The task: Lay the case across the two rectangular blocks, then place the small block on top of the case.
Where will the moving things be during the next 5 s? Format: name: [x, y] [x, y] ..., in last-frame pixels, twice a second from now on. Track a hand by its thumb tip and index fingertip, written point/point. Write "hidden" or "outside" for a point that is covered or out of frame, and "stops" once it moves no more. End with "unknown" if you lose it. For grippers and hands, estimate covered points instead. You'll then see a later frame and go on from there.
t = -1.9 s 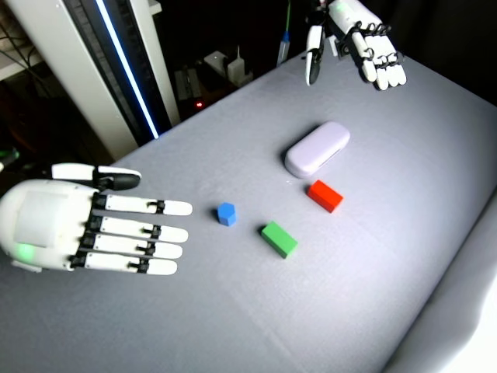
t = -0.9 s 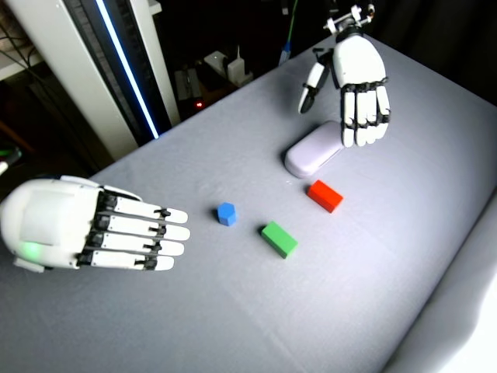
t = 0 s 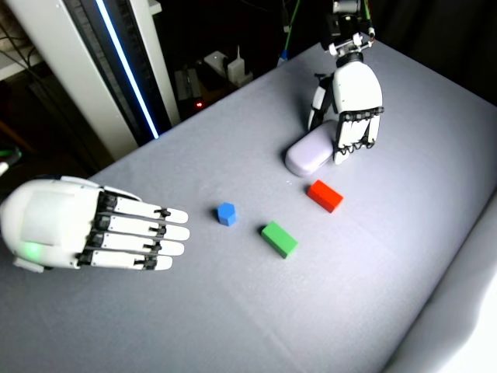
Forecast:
lavender glasses case: [318, 148] [309, 142] [309, 154] [302, 188] [301, 204] [303, 205] [306, 209] stops
left robot hand: [141, 202]/[187, 218] [139, 204]/[186, 218] [140, 202]/[189, 215] [140, 203]/[190, 216] [140, 204]/[191, 217] [143, 204]/[192, 216] [141, 204]/[192, 216] [145, 202]/[193, 214] [166, 201]/[214, 204] [188, 207]/[239, 206] [202, 213]/[248, 212]
right robot hand: [311, 131]/[338, 163] [304, 127]/[330, 157] [305, 138]/[338, 169] [298, 168]/[329, 206] [297, 182]/[327, 223] [299, 184]/[328, 225] [302, 186]/[332, 227] [295, 162]/[339, 200] [288, 123]/[344, 140] [296, 100]/[359, 97] [303, 98]/[366, 92]

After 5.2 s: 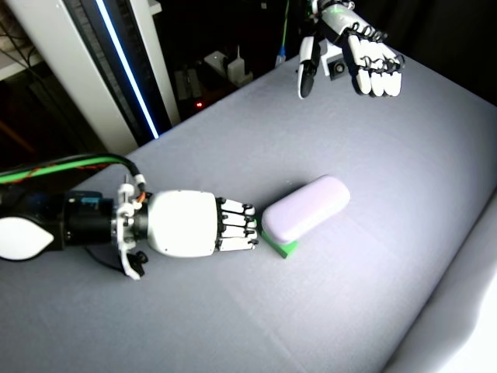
left robot hand: [207, 214]/[250, 212] [215, 214]/[239, 213] [217, 212]/[235, 210] [233, 203]/[254, 199] [266, 200]/[289, 197] [287, 205]/[308, 203] [296, 209]/[317, 207] [296, 211]/[319, 209] [294, 211]/[325, 208] [290, 210]/[333, 207] [282, 198]/[337, 188]
right robot hand: [302, 98]/[364, 93] [301, 99]/[362, 96] [300, 98]/[362, 97] [298, 98]/[359, 98] [297, 98]/[358, 99] [297, 99]/[358, 100] [296, 100]/[356, 103] [293, 101]/[351, 106] [293, 101]/[352, 106] [292, 100]/[351, 106] [292, 90]/[356, 98]

